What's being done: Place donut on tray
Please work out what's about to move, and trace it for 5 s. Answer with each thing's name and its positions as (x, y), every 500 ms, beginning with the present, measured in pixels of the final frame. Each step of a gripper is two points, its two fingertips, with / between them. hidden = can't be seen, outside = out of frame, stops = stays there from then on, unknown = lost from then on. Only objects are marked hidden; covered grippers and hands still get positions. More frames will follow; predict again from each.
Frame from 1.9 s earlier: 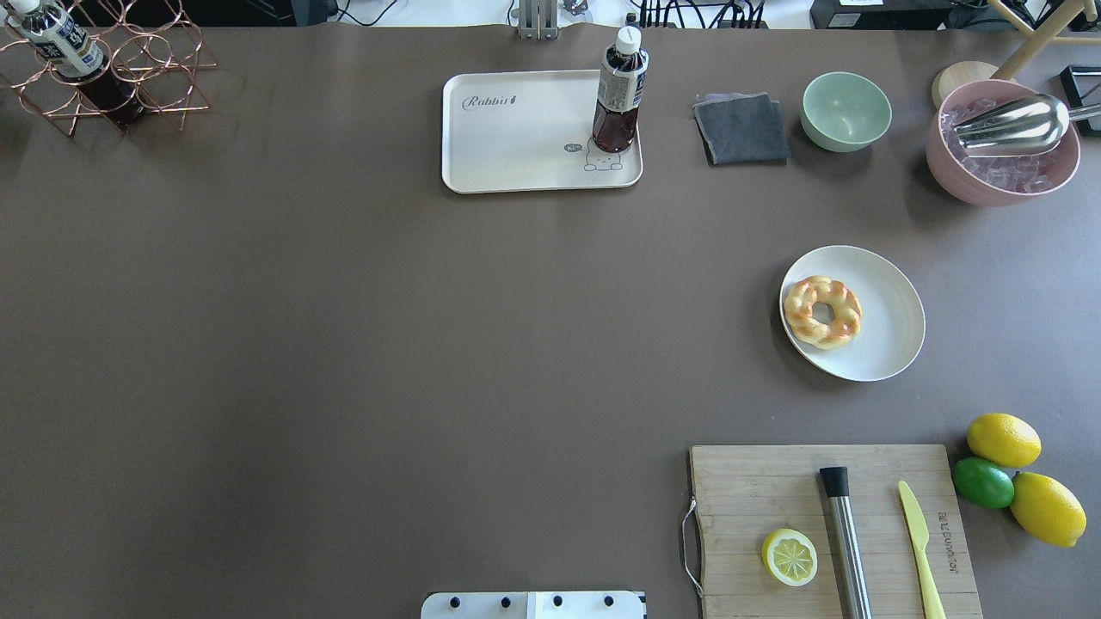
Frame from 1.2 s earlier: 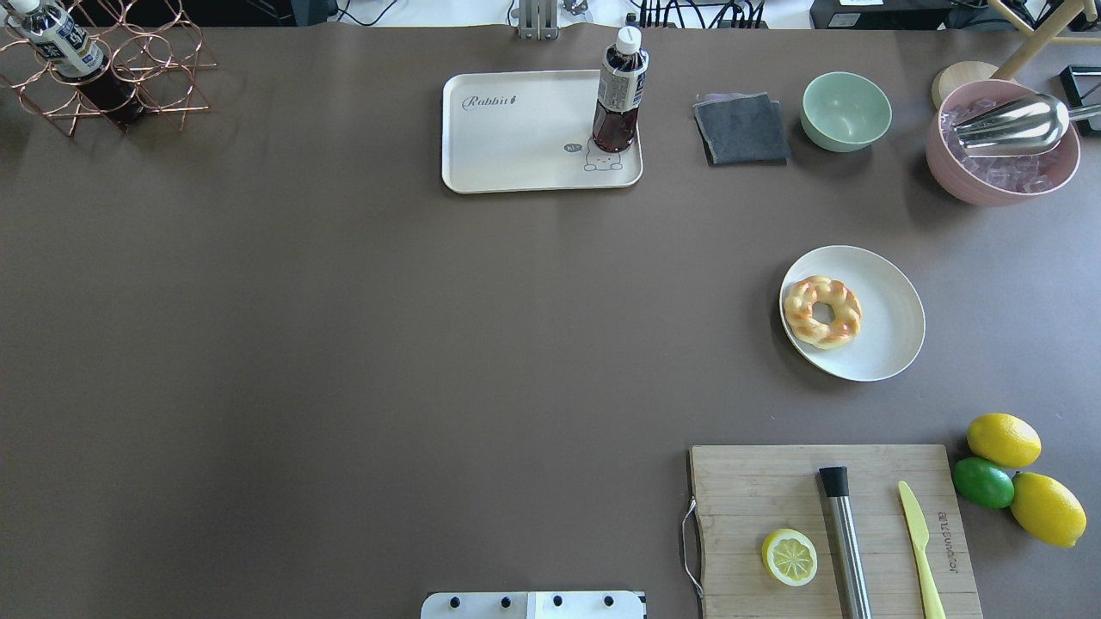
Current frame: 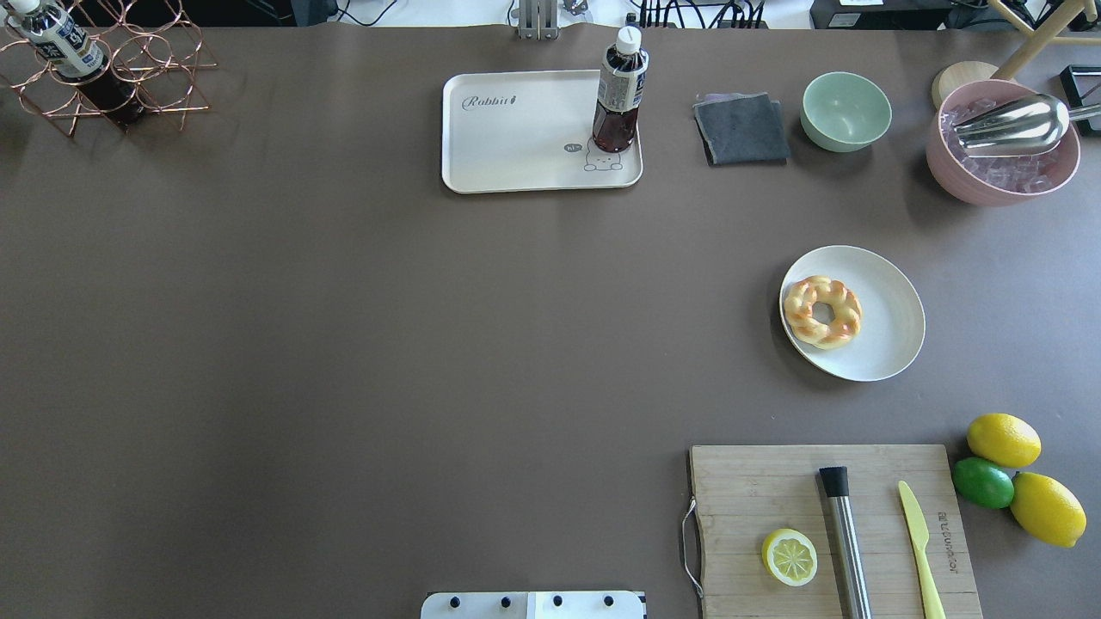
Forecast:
white round plate: (852, 313) (852, 313) (852, 313) (852, 313) (852, 313) (852, 313) (852, 313) (852, 313) (846, 312) (816, 310) (770, 294)
golden twisted donut: (822, 313) (822, 313) (822, 313) (822, 313) (822, 313) (822, 313) (822, 313) (822, 313) (816, 313) (785, 311) (738, 296)
robot's right gripper: outside outside outside outside (1042, 331)/outside (953, 325)/(1012, 321) (922, 324)/(978, 319) (897, 315)/(947, 311) (893, 316)/(909, 316) (879, 303)/(883, 303) (814, 285)/(817, 285)

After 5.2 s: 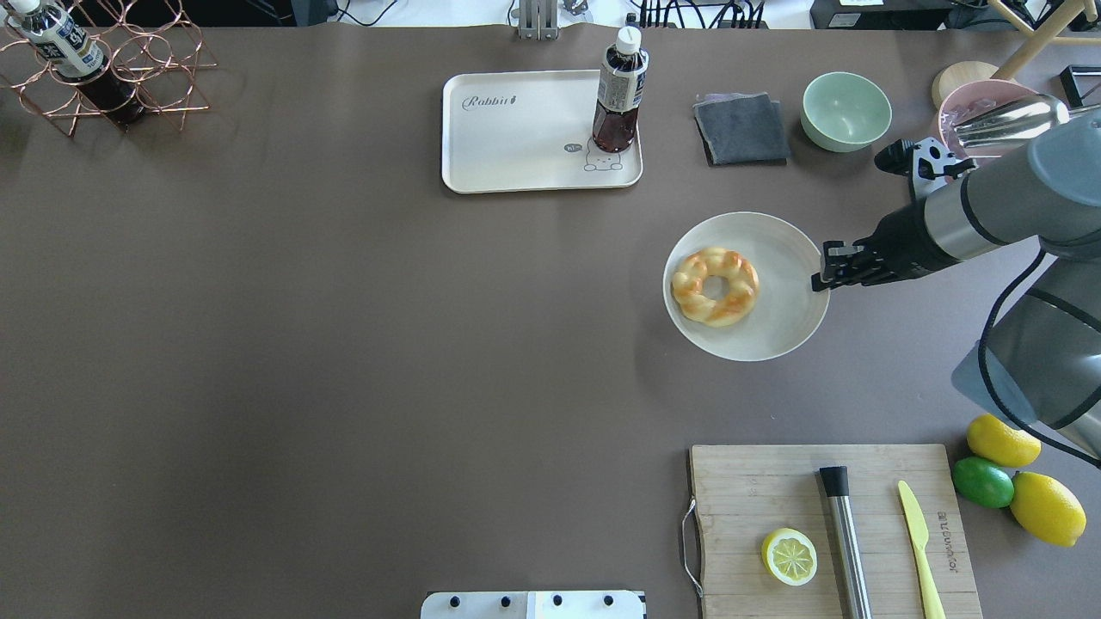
white round plate: (747, 285) (539, 279) (490, 276) (470, 238) (478, 214) (474, 216) (462, 222) (459, 230) (459, 246) (466, 234) (480, 175)
golden twisted donut: (714, 287) (514, 274) (466, 270) (448, 231) (456, 207) (450, 211) (437, 217) (433, 224) (436, 235) (445, 220) (459, 166)
robot's left gripper: outside/(8, 222) (249, 239)/(320, 227) (317, 266)/(389, 250) (333, 270)/(397, 252) (345, 273)/(396, 257) (354, 280)/(400, 265) (356, 280)/(398, 266) (373, 274)/(380, 271) (376, 273)/(380, 271) (388, 229)/(391, 228) (428, 158)/(431, 156)
robot's right gripper: (749, 292)/(752, 292) (608, 290)/(611, 291) (566, 286)/(569, 288) (554, 256)/(558, 257) (562, 234)/(566, 236) (556, 236)/(559, 238) (547, 246)/(550, 248) (542, 255)/(545, 257) (523, 244)/(558, 263) (539, 221)/(610, 261) (635, 236)/(700, 276)

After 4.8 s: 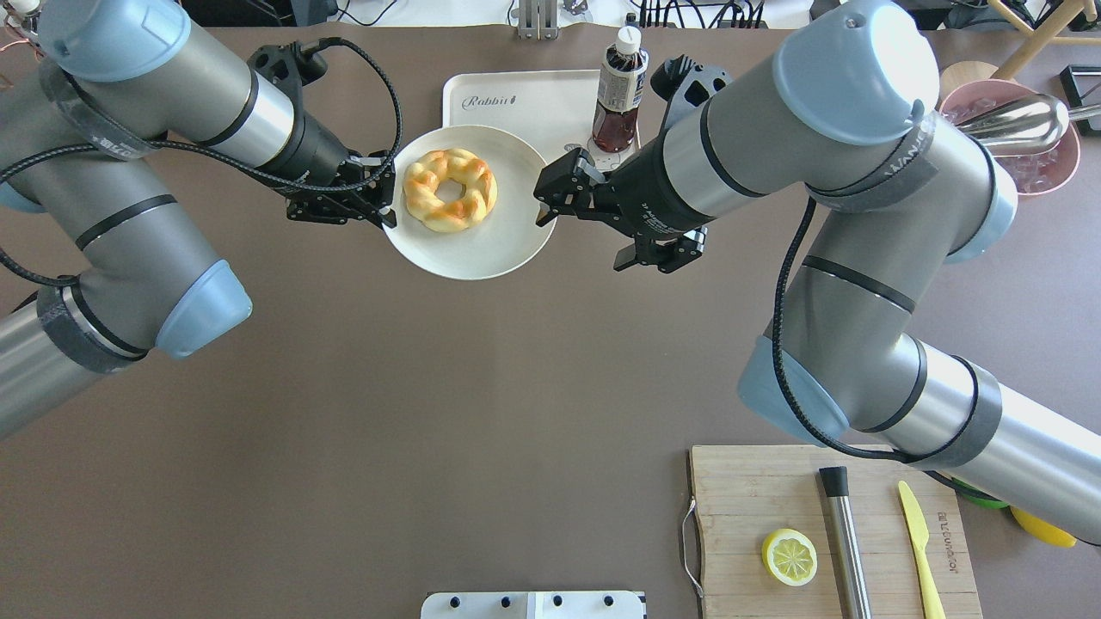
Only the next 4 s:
white round plate: (470, 201) (496, 133) (502, 116) (509, 116) stops
golden twisted donut: (449, 189) (477, 127) (486, 111) (494, 115) stops
robot's left gripper: (412, 179)/(415, 178) (446, 133)/(448, 131) (445, 139)/(447, 138) (446, 144)/(462, 136) (329, 130)/(385, 113) (91, 107)/(160, 107) outside outside outside
robot's right gripper: (608, 232)/(675, 272) (688, 239)/(753, 275) (771, 246)/(836, 271) (880, 245)/(947, 257) (979, 213)/(1043, 217) (1076, 181)/outside outside outside outside

